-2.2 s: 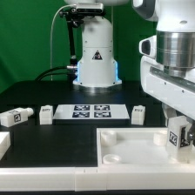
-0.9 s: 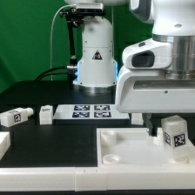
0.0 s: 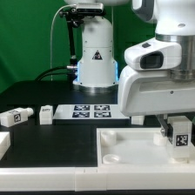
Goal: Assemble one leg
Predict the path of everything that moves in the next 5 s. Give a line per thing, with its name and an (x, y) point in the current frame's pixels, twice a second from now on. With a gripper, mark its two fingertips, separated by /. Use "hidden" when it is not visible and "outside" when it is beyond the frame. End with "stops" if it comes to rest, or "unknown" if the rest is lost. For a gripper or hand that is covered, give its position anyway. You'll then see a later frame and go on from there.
gripper: (171, 136)/(189, 134) (171, 135)/(189, 135) (172, 133)/(188, 137) (173, 132)/(185, 139) (166, 130)/(193, 142) (159, 134)/outside (162, 138)/outside (166, 139)/(193, 134) (172, 138)/(189, 135) (172, 136)/(190, 138) (175, 134)/(188, 141)

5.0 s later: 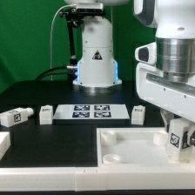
gripper: (175, 134)/(188, 141) (169, 132)/(193, 144) (160, 134)/outside (160, 138)/outside (160, 141)/(193, 134) (169, 140)/(184, 136) (170, 137)/(187, 138) (172, 137)/(188, 141) (175, 136)/(186, 143) (167, 133)/outside (160, 136)/outside

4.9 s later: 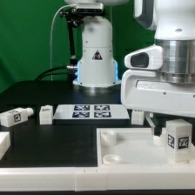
gripper: (161, 136)/outside (161, 139)/outside (165, 138)/(193, 134) (172, 137)/(187, 135) (171, 135)/(189, 137) (173, 134)/(186, 140) (172, 132)/(191, 142) (163, 133)/outside (163, 137)/outside (167, 139)/(193, 134) (172, 138)/(188, 136)

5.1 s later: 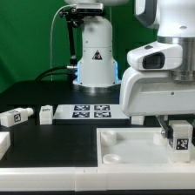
white table leg with tags: (180, 143) (180, 143) (179, 142) (179, 142) (179, 142) (179, 142) (180, 142) (180, 141) (174, 141) (163, 140) (160, 140)
white square tabletop: (147, 152) (147, 152) (147, 152) (147, 152) (147, 152) (147, 152) (147, 151) (147, 150) (141, 147) (132, 144) (129, 144)
gripper: (172, 137)/(189, 136) (172, 135)/(189, 138) (174, 134)/(186, 140) (172, 132)/(190, 142) (162, 133)/outside (166, 137)/outside (169, 138)/outside (174, 136)/(189, 134) (170, 134)/(188, 136) (157, 131)/(173, 137) (146, 127)/(176, 140)

